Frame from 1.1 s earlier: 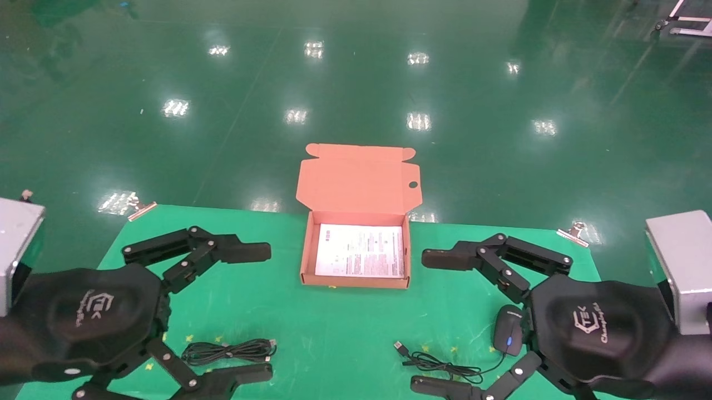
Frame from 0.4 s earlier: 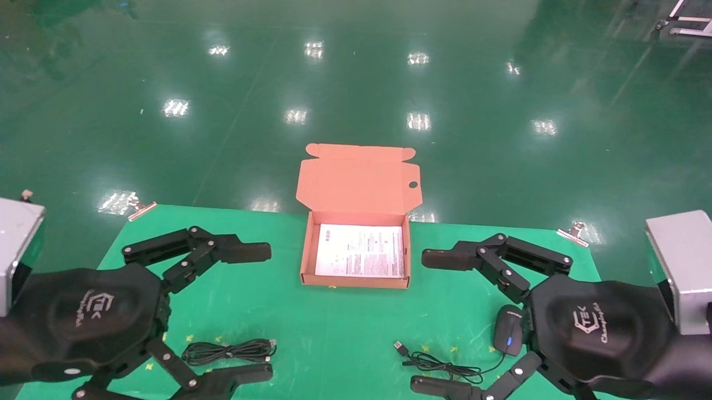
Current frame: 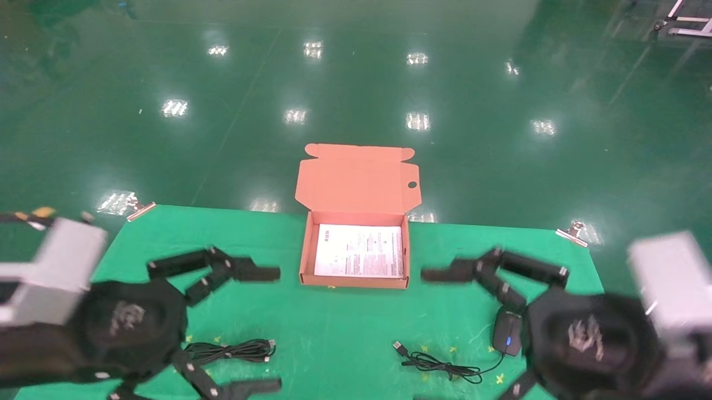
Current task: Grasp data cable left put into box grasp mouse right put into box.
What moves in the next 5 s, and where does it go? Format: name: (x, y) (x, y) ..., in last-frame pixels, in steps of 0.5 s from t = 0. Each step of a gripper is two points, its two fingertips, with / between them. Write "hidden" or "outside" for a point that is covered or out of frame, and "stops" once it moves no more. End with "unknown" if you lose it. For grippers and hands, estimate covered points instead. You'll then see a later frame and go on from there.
black coiled data cable: (229, 352) (229, 352) (229, 352) (229, 352) (229, 352) (229, 352) (229, 352) (230, 351) (230, 350) (260, 217) (272, 165)
black wired mouse: (508, 330) (508, 330) (508, 330) (508, 330) (508, 330) (508, 330) (508, 330) (508, 330) (510, 328) (449, 220) (404, 178)
robot's left gripper: (272, 378)/(274, 287) outside/(272, 350) (228, 387)/(243, 336) (230, 379)/(232, 333) (232, 371)/(229, 330) (229, 375)/(224, 335) (231, 372)/(227, 338) (232, 364)/(230, 346) (232, 347)/(232, 341) (251, 230)/(250, 225) (281, 150)/(280, 145)
robot's right gripper: (432, 394)/(432, 299) outside/(466, 381) outside/(497, 370) outside/(480, 359) (469, 395)/(455, 349) (462, 397)/(449, 351) (460, 393)/(450, 355) (456, 384)/(450, 363) (459, 353)/(458, 348) (453, 199)/(452, 196) (377, 96)/(377, 92)

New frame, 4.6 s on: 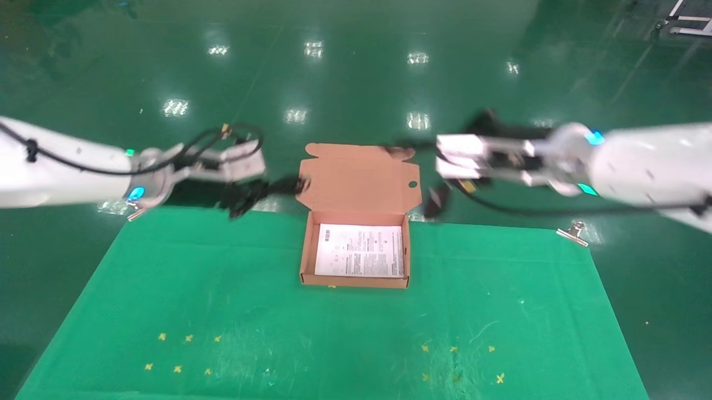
black coiled data cable: (266, 190) (274, 158) (236, 166) (209, 179) (212, 179) (221, 182) (257, 200) (306, 223) (355, 247) (357, 259) (358, 267)
black wired mouse: (437, 199) (396, 173) (363, 180) (347, 208) (339, 234) (333, 255) (337, 258) stops
robot's left gripper: (260, 204)/(259, 199) (282, 148)/(280, 142) (248, 170)/(246, 165) (210, 186)/(209, 181) (210, 187)/(208, 181) (213, 188)/(211, 183) (278, 213)/(276, 208) (329, 228)/(328, 223) (347, 245)/(347, 240) (347, 247)/(347, 239) (347, 188)/(343, 167)
robot's right gripper: (437, 167)/(437, 164) (370, 90)/(370, 87) (348, 118)/(348, 114) (327, 170)/(327, 167) (332, 213)/(333, 210) (347, 229)/(348, 226) (370, 216)/(374, 203) (417, 194)/(426, 166) (434, 197)/(446, 157) (435, 198)/(447, 155) (440, 151)/(452, 103)

